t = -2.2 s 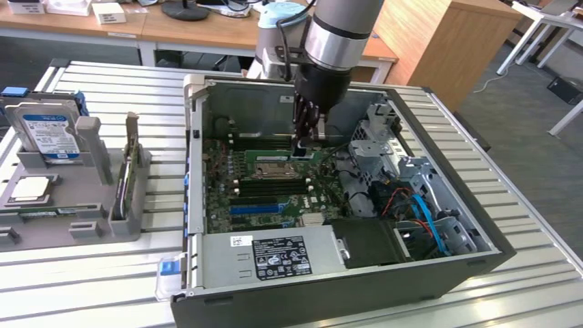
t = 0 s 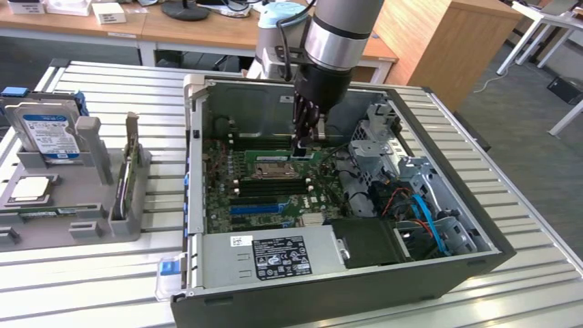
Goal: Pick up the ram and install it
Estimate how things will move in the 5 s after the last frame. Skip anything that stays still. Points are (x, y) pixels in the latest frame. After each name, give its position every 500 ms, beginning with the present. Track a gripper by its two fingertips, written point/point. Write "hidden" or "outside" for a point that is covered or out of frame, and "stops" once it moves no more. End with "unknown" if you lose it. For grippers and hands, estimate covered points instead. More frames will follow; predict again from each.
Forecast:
green RAM stick: (279, 155) (279, 158) (279, 161) (279, 164) (278, 166) (277, 168) stops
black robot gripper: (299, 157)/(299, 153) (298, 159)/(298, 156) (297, 162)/(297, 159) (296, 165)/(296, 161) (295, 166)/(295, 163) (295, 168)/(295, 164) stops

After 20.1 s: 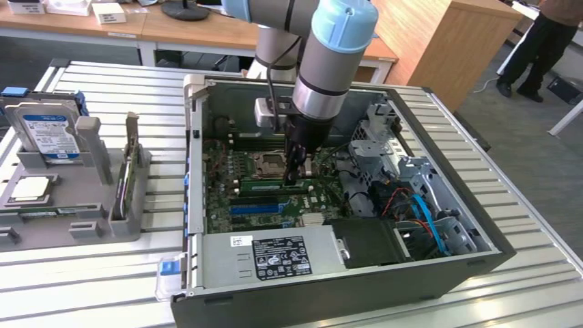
black robot gripper: (289, 186)/(289, 182) (289, 187)/(289, 182) (289, 188)/(289, 182) (289, 189)/(289, 182) (291, 184)/(290, 176) (293, 179)/(292, 170) (294, 174)/(293, 166) stops

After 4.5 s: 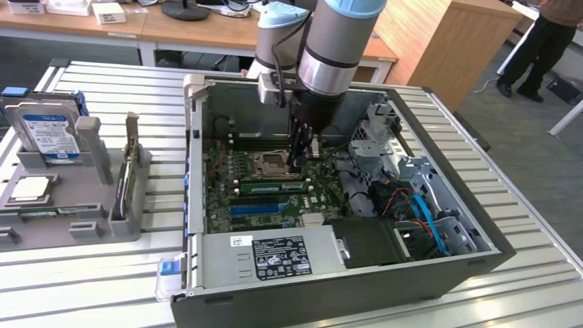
black robot gripper: (294, 173)/(293, 165) (295, 171)/(294, 165) (296, 170)/(295, 166) (303, 167)/(303, 163) (310, 164)/(310, 161) (311, 165)/(311, 162) (312, 167)/(312, 163) (314, 168)/(314, 164) (315, 169)/(315, 166) stops

